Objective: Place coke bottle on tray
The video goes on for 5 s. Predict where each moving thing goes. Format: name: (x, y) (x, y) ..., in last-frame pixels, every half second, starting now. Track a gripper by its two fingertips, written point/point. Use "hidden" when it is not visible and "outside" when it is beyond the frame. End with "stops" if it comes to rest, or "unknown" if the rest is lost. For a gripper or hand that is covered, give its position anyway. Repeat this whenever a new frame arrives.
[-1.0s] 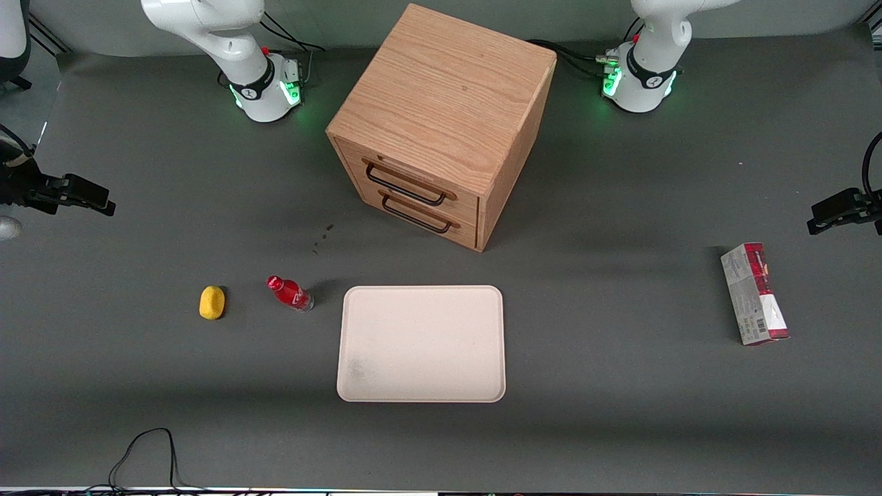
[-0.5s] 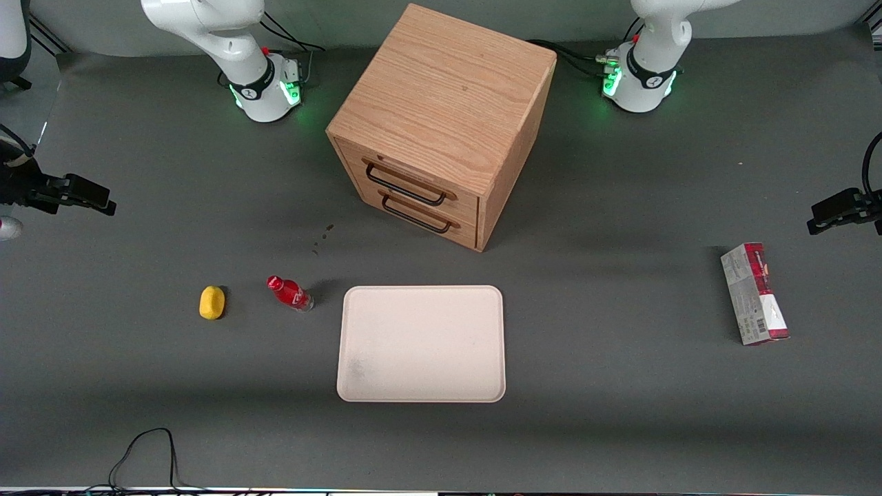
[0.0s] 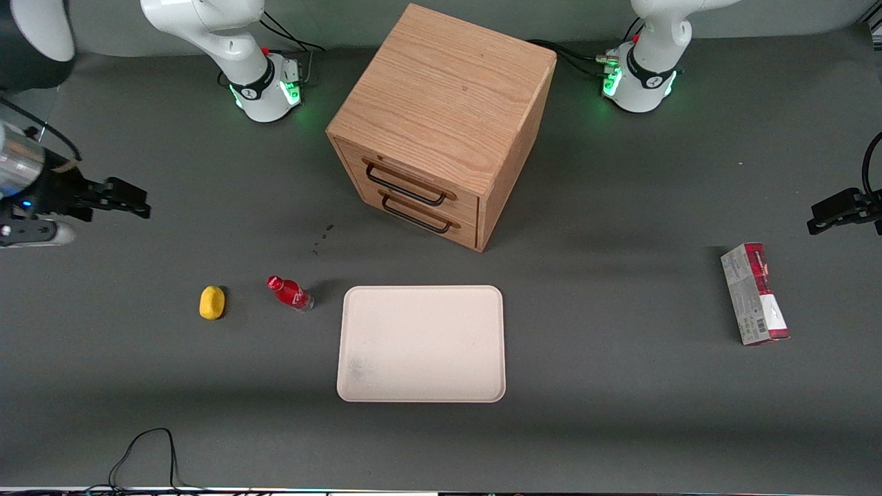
red coke bottle: (291, 293) (291, 293) (291, 293) (291, 293) (291, 293) (291, 293) (291, 293) (293, 295) (273, 281) (231, 248) (258, 270)
gripper: (95, 217)/(148, 214) (184, 243)/(237, 240) (209, 267)/(257, 264) (243, 279)/(286, 277) (256, 285)/(297, 283) (258, 286)/(298, 284) (268, 288)/(293, 286) (274, 288)/(287, 288) (249, 276)/(264, 275) (192, 231)/(211, 230) (226, 255)/(244, 253)

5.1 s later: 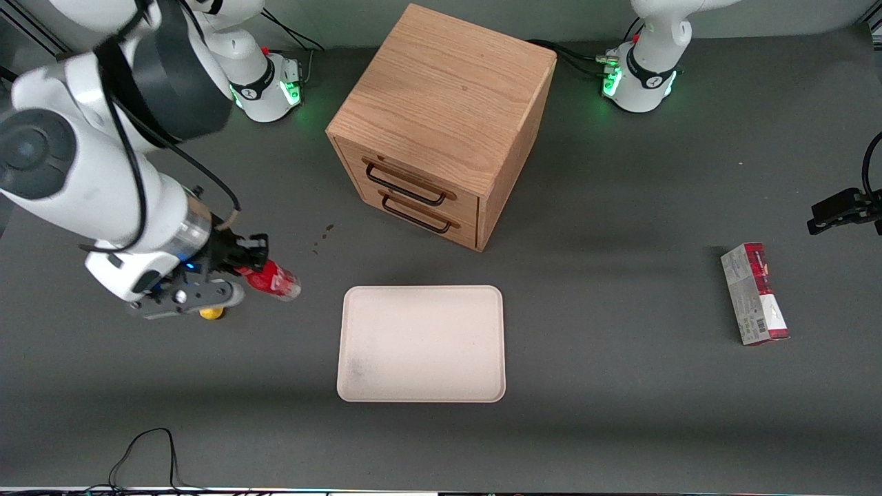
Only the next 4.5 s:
red coke bottle: (269, 278) (320, 298) (338, 334) (352, 357) stops
gripper: (241, 269)/(260, 266) (298, 286)/(316, 282) (316, 332)/(333, 328) (338, 353)/(352, 349) (340, 356)/(359, 352) (297, 337)/(344, 328) (211, 250)/(268, 244) (120, 214)/(176, 215) (75, 212)/(127, 215) (60, 204)/(113, 208)

